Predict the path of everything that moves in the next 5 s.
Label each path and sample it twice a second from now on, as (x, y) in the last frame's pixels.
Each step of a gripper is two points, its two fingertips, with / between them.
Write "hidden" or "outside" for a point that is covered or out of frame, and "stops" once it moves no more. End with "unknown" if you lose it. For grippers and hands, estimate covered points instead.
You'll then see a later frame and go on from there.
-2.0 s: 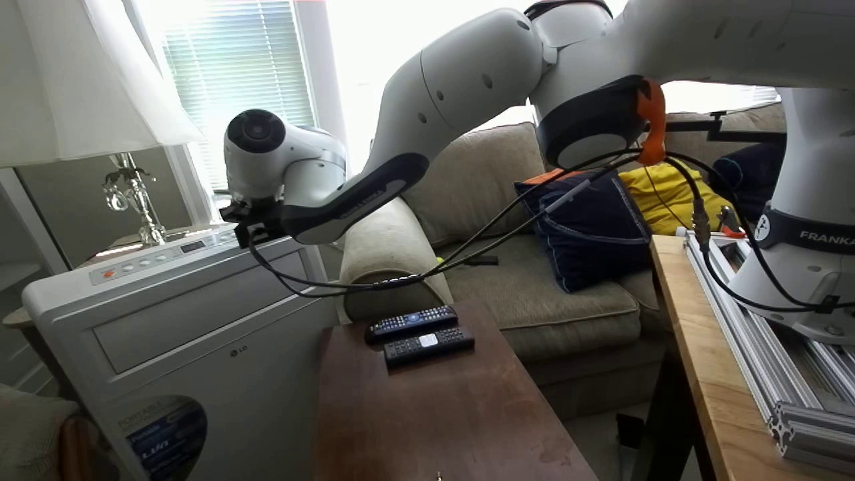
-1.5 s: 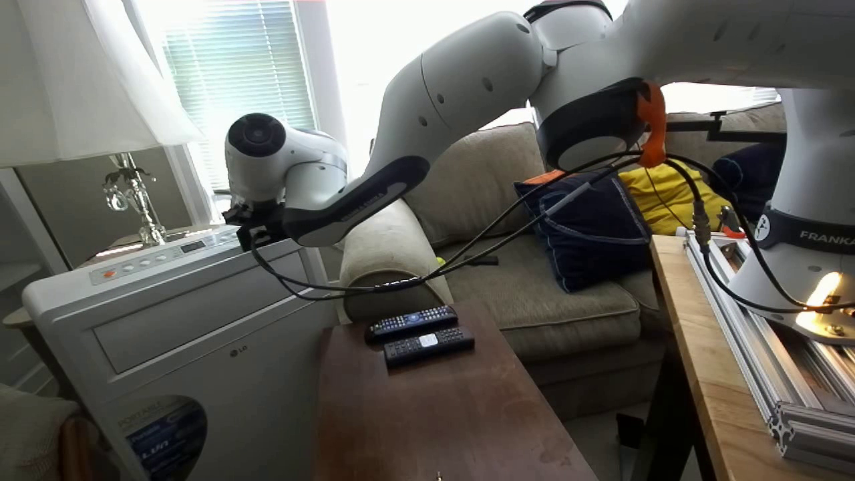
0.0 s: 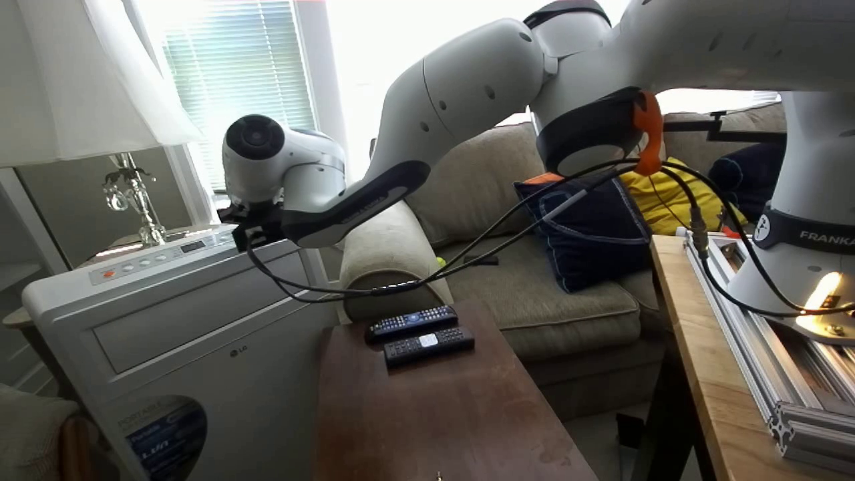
gripper: (250, 221)/(250, 221) (252, 222)/(252, 222) (252, 223)/(252, 223) (253, 223)/(253, 223) (224, 196)/(223, 196) (209, 178)/(209, 178) (251, 167)/(250, 167) (294, 170)/(293, 171) (339, 177)/(339, 177) (337, 173)/(329, 178) (283, 152)/(252, 158)

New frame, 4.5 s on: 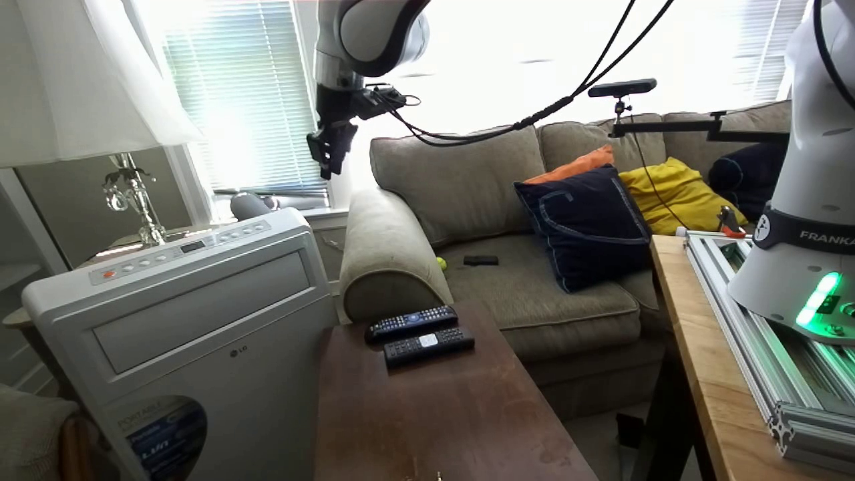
gripper: (335, 172)/(326, 177) (280, 151)/(247, 158) (239, 168)/(212, 175) (238, 152)/(207, 159) (250, 166)/(212, 178) (308, 181)/(286, 197) (359, 205)/(347, 223) (358, 188)/(345, 204) (357, 184)/(344, 200) (397, 218)/(394, 237) (450, 246)/(458, 264)

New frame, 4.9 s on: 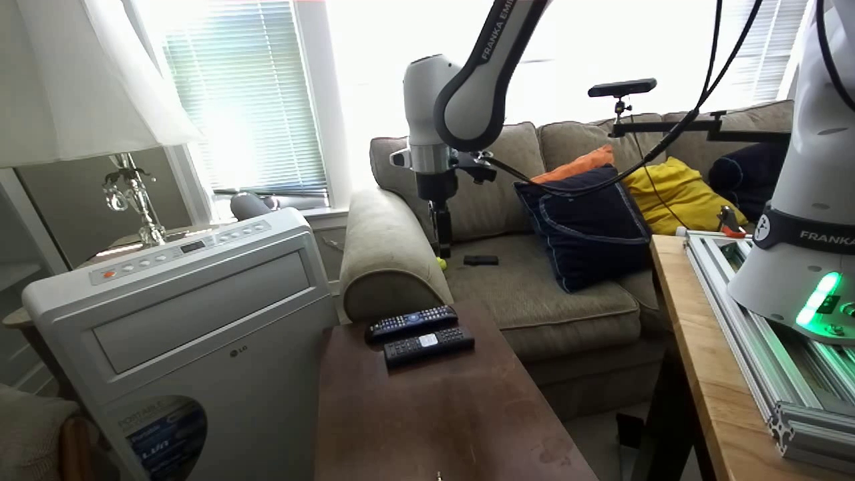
black remote with white button pad: (429, 347) (429, 347) (429, 347) (429, 347) (429, 347) (429, 347) (429, 347) (429, 347) (428, 347) (423, 345) (406, 290)
gripper: (439, 238)/(445, 257) (461, 273)/(475, 295) (454, 308)/(473, 335) (440, 322)/(454, 353) (421, 331)/(428, 363) (411, 315)/(414, 343) (416, 323)/(422, 351) (426, 329)/(433, 356) (430, 339)/(435, 357) (425, 342)/(430, 358) (408, 289)/(411, 303)

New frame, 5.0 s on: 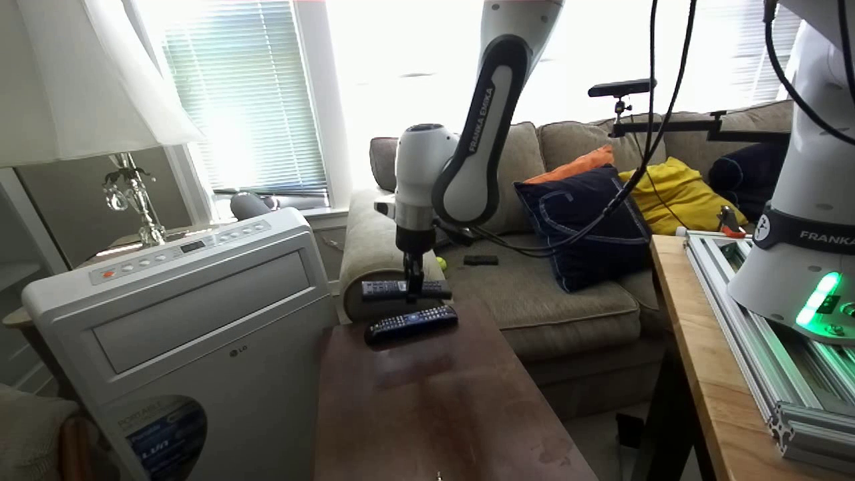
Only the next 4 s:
black remote with white button pad: (406, 290) (391, 227) (387, 212) (383, 201) (381, 197) (382, 210) (383, 225) stops
gripper: (408, 289)/(411, 303) (396, 226)/(393, 237) (392, 213)/(388, 224) (391, 203)/(387, 214) (384, 194)/(382, 204) (390, 211)/(388, 220) (388, 227)/(386, 235) (390, 229)/(388, 238) (374, 201)/(367, 215)

